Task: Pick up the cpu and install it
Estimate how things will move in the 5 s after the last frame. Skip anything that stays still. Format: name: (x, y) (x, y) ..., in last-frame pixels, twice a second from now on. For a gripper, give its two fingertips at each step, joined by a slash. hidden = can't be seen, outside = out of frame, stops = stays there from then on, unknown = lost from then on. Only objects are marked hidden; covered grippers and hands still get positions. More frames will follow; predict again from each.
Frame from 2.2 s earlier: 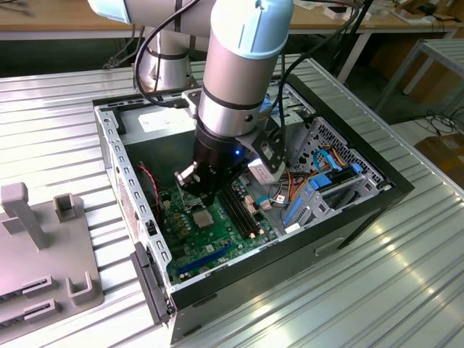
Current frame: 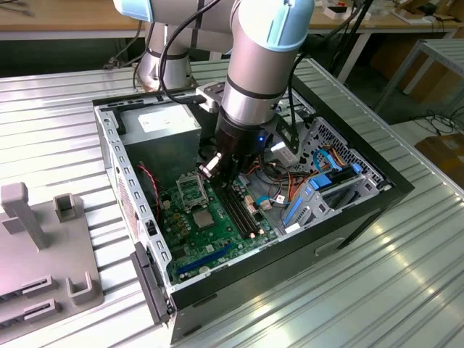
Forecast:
gripper: (224, 192)/(224, 192) (224, 189)/(224, 189) (225, 188)/(225, 188) (228, 187)/(227, 187) (229, 187)/(229, 187) (231, 186)/(231, 187) (233, 186)/(233, 186) (235, 186)/(235, 186) (237, 185)/(237, 185) stops

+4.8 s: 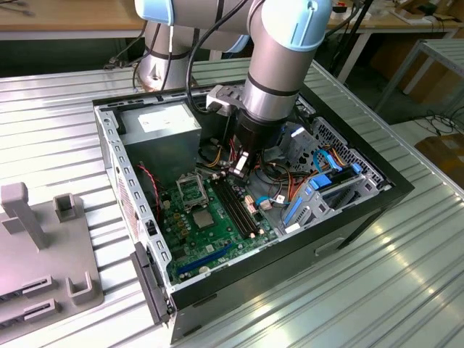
gripper: (241, 184)/(240, 185) (241, 184)/(240, 185) (237, 184)/(237, 185) (232, 178)/(232, 178) (232, 177)/(232, 177) (231, 176)/(231, 177) (231, 176)/(231, 176) (230, 174)/(230, 174) (226, 169)/(225, 169) stops

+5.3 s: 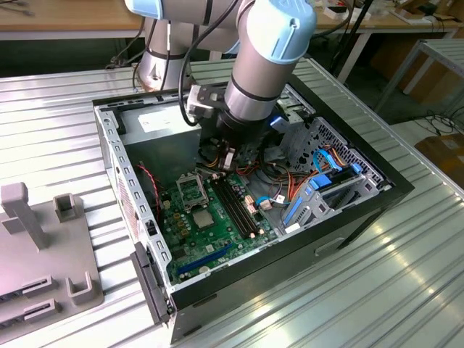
gripper: (221, 169)/(221, 170) (218, 170)/(217, 170) (216, 171)/(216, 171) (215, 171)/(215, 171) (215, 171)/(215, 171) (214, 171)/(214, 171) (214, 171)/(214, 172) (212, 172)/(212, 173) (211, 174)/(211, 174) stops

